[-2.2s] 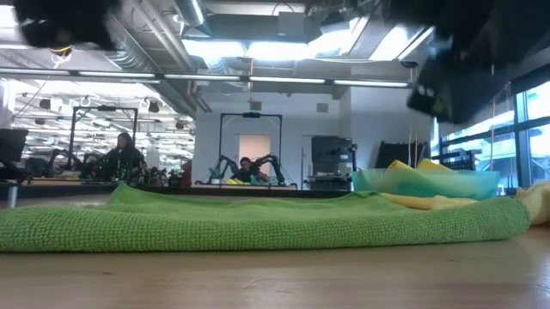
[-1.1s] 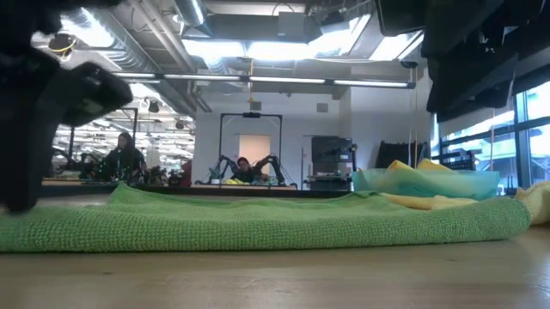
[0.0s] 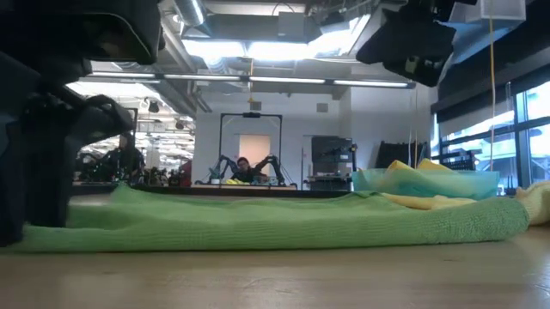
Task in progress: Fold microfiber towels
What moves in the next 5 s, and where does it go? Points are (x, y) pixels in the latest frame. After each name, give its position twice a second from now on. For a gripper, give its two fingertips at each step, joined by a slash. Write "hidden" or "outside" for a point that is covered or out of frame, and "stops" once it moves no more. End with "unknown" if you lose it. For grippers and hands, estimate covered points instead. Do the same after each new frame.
green microfiber towel: (265, 223) (262, 202) (258, 182) (254, 166) (255, 163) (257, 154) (261, 150) (275, 157) (298, 173) (294, 164) (292, 150)
robot's left gripper: (49, 241)/(8, 247) (125, 168)/(125, 168) (240, 85)/(240, 85) (201, 65)/(201, 65) (210, 61)/(210, 61) (215, 31)/(215, 31) (221, 26)/(221, 26) (204, 26)/(204, 26) outside (133, 31)/outside (126, 110)/(65, 31)
robot's right gripper: outside/(361, 57) outside/(344, 35) outside/(280, 37) outside/(234, 36) outside/(226, 52) (181, 23)/(206, 70) (188, 39)/(198, 58) (217, 57)/(217, 58) (292, 93)/(292, 95) (266, 64)/(267, 66) (279, 52)/(279, 54)

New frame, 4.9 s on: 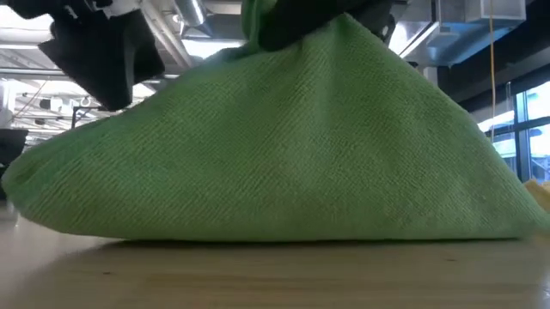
green microfiber towel: (290, 150) (298, 151) (297, 152) (297, 153) (297, 153) (297, 153) (297, 153) (301, 153) (305, 146) (307, 132) (308, 129)
robot's left gripper: (124, 104)/(52, 20) (108, 99)/(70, 43) (114, 163)/(78, 122) (122, 90)/(105, 42) (133, 157)/(103, 107) (126, 131)/(101, 76) (135, 147)/(110, 110) (125, 158)/(92, 98) (135, 161)/(107, 114) (142, 162)/(123, 127) (97, 155)/(96, 153)
robot's right gripper: (269, 45)/(270, 47) (288, 50)/(289, 52) (286, 49)/(286, 50) (287, 51)/(288, 51) (287, 51)/(287, 52) (287, 51)/(288, 53) (287, 50)/(288, 54) (292, 56)/(293, 59) (299, 49)/(299, 51) (298, 12)/(298, 13) (308, 13)/(309, 14)

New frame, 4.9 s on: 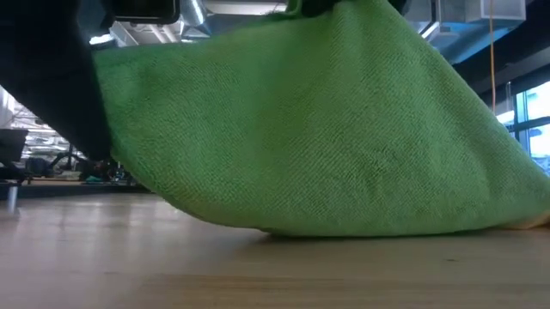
green microfiber towel: (309, 129) (292, 123) (258, 111) (222, 108) (221, 126) (235, 150) (250, 175) (256, 195) (260, 204) stops
robot's left gripper: (105, 155)/(103, 152) (94, 80)/(94, 80) (140, 53)/(140, 53) (127, 46)/(127, 46) (84, 74)/(84, 74) (93, 160)/(93, 160) (153, 170)/(153, 170) (168, 173)/(168, 173) (149, 176)/(152, 177) (160, 146)/(165, 142) (181, 39)/(187, 26)
robot's right gripper: (309, 13)/(309, 15) outside outside outside (309, 65)/(308, 66) (332, 112)/(331, 113) (315, 146)/(315, 146) (303, 169)/(304, 169) (299, 172)/(303, 170) (333, 140)/(338, 152) (357, 150)/(381, 178)

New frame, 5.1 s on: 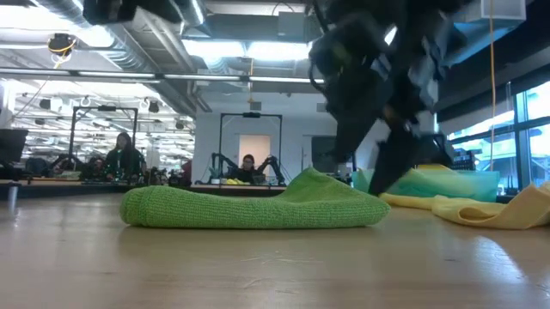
green microfiber towel: (260, 206) (260, 206) (222, 204) (198, 201) (244, 191) (312, 175) (338, 171) (354, 168) (378, 144) (401, 150) (420, 158)
robot's left gripper: (180, 22)/(185, 9) outside outside outside outside outside outside outside outside stops
robot's right gripper: (340, 163)/(372, 194) (316, 202)/(355, 234) (281, 220)/(316, 251) (278, 224)/(280, 225) (301, 184)/(301, 184) (334, 130)/(334, 130) (344, 141)/(344, 141) (360, 143)/(360, 143) (395, 127)/(396, 127) (432, 151)/(432, 151) (444, 150)/(445, 150)

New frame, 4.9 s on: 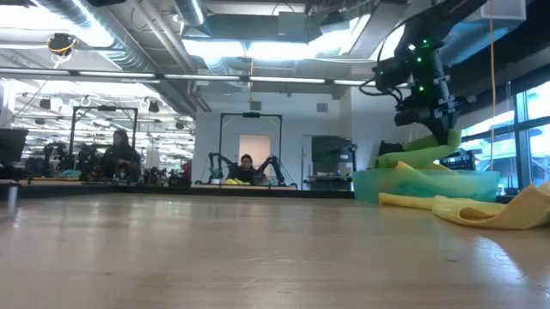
green microfiber towel: (418, 154) (426, 170) (426, 171) (426, 173) (425, 175) (425, 176) (425, 179) stops
robot's right gripper: (444, 147)/(444, 147) (451, 159)/(461, 154) (403, 143)/(417, 144) (396, 177)/(397, 177) (392, 177)/(392, 177) (418, 158)/(419, 158) (427, 180)/(428, 180) (427, 177)/(427, 177) (394, 156)/(394, 156) (374, 186)/(375, 186) (398, 150)/(399, 150)

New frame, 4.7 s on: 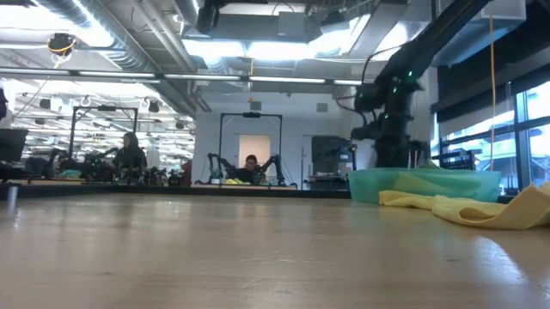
yellow microfiber towel: (488, 207) (488, 207) (488, 207) (488, 207) (488, 207) (488, 207) (488, 207) (488, 207) (488, 207) (488, 208) (421, 213)
robot's right gripper: (383, 178)/(384, 178) (414, 153)/(415, 153) (425, 191)/(425, 191) (393, 139)/(394, 139) (400, 151)/(401, 151) (408, 190)/(409, 190) (412, 187)/(413, 187) (426, 142)/(426, 143) (459, 104)/(459, 105) (474, 182)/(474, 182) (267, 151)/(268, 152)

